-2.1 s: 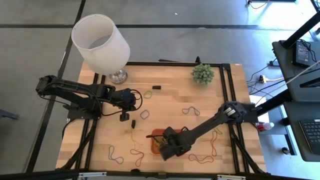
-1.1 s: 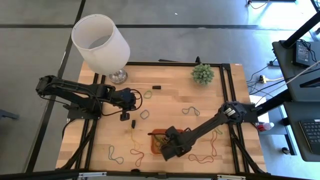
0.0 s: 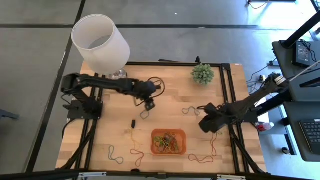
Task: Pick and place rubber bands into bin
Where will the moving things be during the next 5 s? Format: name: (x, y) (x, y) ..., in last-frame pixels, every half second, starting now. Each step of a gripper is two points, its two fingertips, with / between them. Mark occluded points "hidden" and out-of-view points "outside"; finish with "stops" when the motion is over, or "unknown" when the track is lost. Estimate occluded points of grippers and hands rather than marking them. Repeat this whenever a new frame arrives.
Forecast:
robot's left gripper: (151, 96)/(154, 101) (150, 94)/(154, 97) (149, 99)/(150, 100) (152, 100)/(152, 100) (162, 121)/(162, 121) (162, 142)/(162, 142) (163, 141)/(163, 144) (158, 136)/(158, 141) (154, 118)/(154, 118) (143, 111)/(143, 111) (124, 116)/(124, 116)
robot's right gripper: (203, 120)/(205, 118) (206, 119)/(207, 117) (206, 119)/(208, 116) (206, 118)/(207, 115) (206, 117)/(207, 115) (206, 118)/(207, 115) (206, 118)/(207, 115) (205, 118)/(206, 115) (204, 122)/(205, 120) (203, 130)/(203, 130) (209, 143)/(212, 142)

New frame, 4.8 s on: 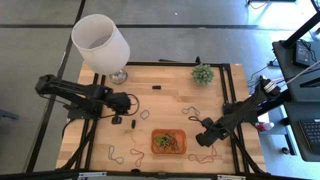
red rubber band: (214, 143) (214, 143) hidden hidden hidden hidden hidden (174, 145) stops
robot's left gripper: (128, 114)/(128, 114) (123, 117)/(123, 117) (126, 115)/(126, 115) (127, 112)/(127, 112) (127, 113)/(127, 113) (127, 113)/(127, 113) (127, 113)/(127, 113) (129, 118)/(129, 118) (134, 119)/(134, 119) (133, 120)/(136, 122) (135, 125)/(136, 126)
robot's right gripper: (208, 138)/(208, 138) (213, 146)/(217, 144) (213, 147)/(213, 147) (205, 137)/(205, 137) (177, 142)/(177, 142) (179, 144)/(179, 143) (179, 145)/(182, 143) (192, 137)/(194, 135) (204, 133)/(204, 133) (206, 132)/(206, 132) (207, 133)/(207, 133)

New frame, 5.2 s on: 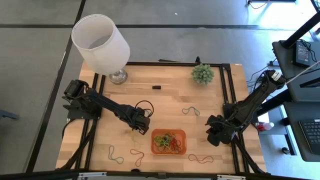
robot's left gripper: (138, 126)/(138, 126) (149, 115)/(149, 116) (167, 130)/(167, 130) (165, 146)/(165, 146) (164, 145)/(164, 148) (160, 129)/(161, 133) (146, 114)/(146, 114) (135, 108)/(135, 108) stops
robot's right gripper: (207, 133)/(207, 133) (206, 133)/(207, 132) (206, 133)/(207, 132) (206, 133)/(207, 133) (206, 133)/(206, 133) (205, 133)/(205, 132) (189, 118)/(192, 115) (190, 112)/(195, 109) (194, 112)/(196, 111) (194, 107)/(194, 107) (179, 113)/(179, 113)

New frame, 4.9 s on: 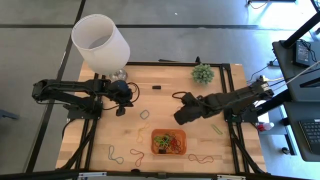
grey rubber band: (185, 111) hidden hidden hidden hidden hidden (169, 142) stops
robot's left gripper: (133, 106)/(133, 106) (133, 106)/(133, 106) (133, 106)/(133, 106) (133, 106)/(133, 106) (133, 106)/(133, 106) (133, 106)/(133, 106) (133, 106)/(133, 106) (134, 105)/(134, 105) (137, 102)/(137, 102) (146, 94)/(146, 94) (147, 92)/(147, 92)
robot's right gripper: (182, 109)/(182, 109) (171, 132)/(171, 132) (172, 144)/(172, 144) (173, 143)/(173, 143) (174, 141)/(175, 139) (174, 142)/(178, 137) (190, 131)/(194, 127) (192, 131)/(196, 129) (193, 130)/(196, 128) (190, 129)/(194, 127) (190, 129)/(193, 127)

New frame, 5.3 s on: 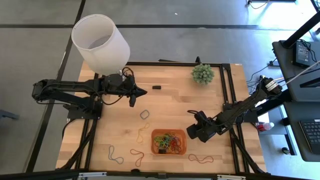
robot's left gripper: (147, 92)/(147, 92) (148, 91)/(148, 91) (158, 83)/(158, 83) (159, 84)/(159, 86) (155, 87)/(156, 92) (155, 92)/(155, 92) (161, 91)/(161, 91) (158, 85)/(160, 89) (155, 90)/(157, 95) (155, 98)/(155, 98) (166, 108)/(166, 108)
robot's right gripper: (190, 129)/(193, 128) (189, 130)/(193, 128) (188, 127)/(191, 126) (187, 125)/(190, 123) (187, 124)/(190, 123) (188, 123)/(191, 121) (198, 131)/(199, 129) (194, 129)/(194, 128) (190, 125)/(191, 125) (190, 125)/(191, 124) (192, 129)/(192, 128)

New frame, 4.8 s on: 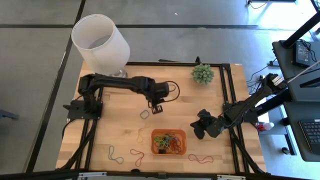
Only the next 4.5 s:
robot's left gripper: (159, 102)/(159, 102) (172, 119)/(172, 119) (166, 138)/(166, 138) (164, 137)/(166, 142) (164, 128)/(165, 132) (158, 116)/(158, 116) (158, 106)/(158, 106) (151, 99)/(151, 99) (141, 106)/(141, 106) (138, 113)/(138, 113)
robot's right gripper: (190, 126)/(191, 125) (194, 132)/(194, 132) (195, 133)/(195, 132) (195, 133)/(195, 132) (195, 133)/(195, 132) (195, 133)/(195, 132) (193, 129)/(193, 129) (192, 129)/(192, 129) (204, 128)/(204, 128) (216, 128)/(219, 126)

